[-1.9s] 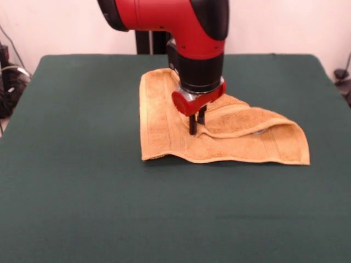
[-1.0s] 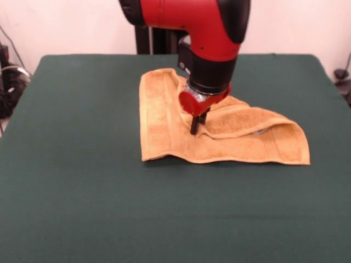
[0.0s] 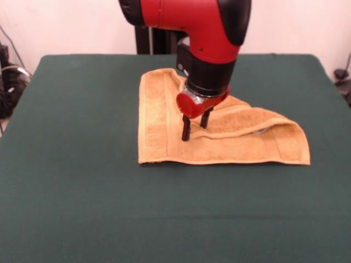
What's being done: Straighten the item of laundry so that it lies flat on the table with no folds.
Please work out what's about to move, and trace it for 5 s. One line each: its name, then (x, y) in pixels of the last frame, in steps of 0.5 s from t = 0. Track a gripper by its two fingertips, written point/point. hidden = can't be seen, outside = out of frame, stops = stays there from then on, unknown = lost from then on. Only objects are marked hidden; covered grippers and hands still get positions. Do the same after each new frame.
orange towel: (211, 127) (211, 127) (211, 129) (211, 130) (211, 130) (215, 121) (223, 115) (227, 114) (228, 114) (231, 112) (231, 111)
robot gripper: (185, 140)/(203, 127) (184, 140)/(202, 128) (195, 136)/(202, 127) (196, 137)/(203, 128) (197, 132)/(205, 123) (201, 112)/(209, 103) (211, 105)/(218, 96) (220, 106)/(227, 96) (223, 102)/(230, 93) (226, 93)/(233, 83) (226, 88)/(236, 79)

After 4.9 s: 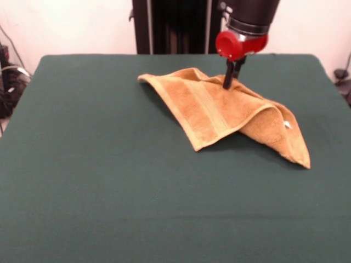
robot gripper: (227, 88)/(235, 78) (226, 89)/(240, 82) (229, 90)/(245, 83) (230, 90)/(246, 83) (216, 91)/(235, 86) (198, 95)/(219, 91) (194, 103)/(217, 98) (188, 114)/(212, 107) (187, 115)/(210, 107) stops

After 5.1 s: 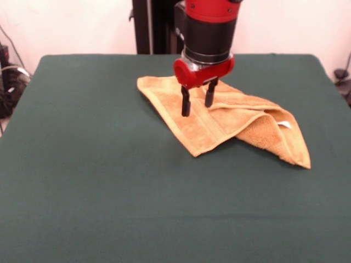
robot gripper: (185, 116)/(208, 106) (182, 121)/(203, 111) (177, 125)/(198, 116) (180, 129)/(201, 119) (185, 127)/(207, 115) (195, 123)/(217, 110) (205, 121)/(225, 107) (207, 122)/(226, 107) (207, 120)/(226, 105) (199, 119)/(218, 105) (182, 122)/(204, 109)

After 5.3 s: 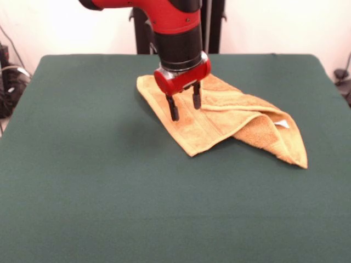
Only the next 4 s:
orange towel: (224, 113) (224, 113) (227, 112) (227, 111) (226, 105) (224, 102) (223, 100) (219, 104) (218, 107)
robot gripper: (175, 120)/(197, 108) (186, 123)/(206, 111) (201, 129)/(220, 115) (203, 128)/(221, 113) (198, 107)/(215, 92) (188, 91)/(206, 76) (182, 91)/(199, 77) (175, 97)/(194, 83) (154, 107)/(176, 95)

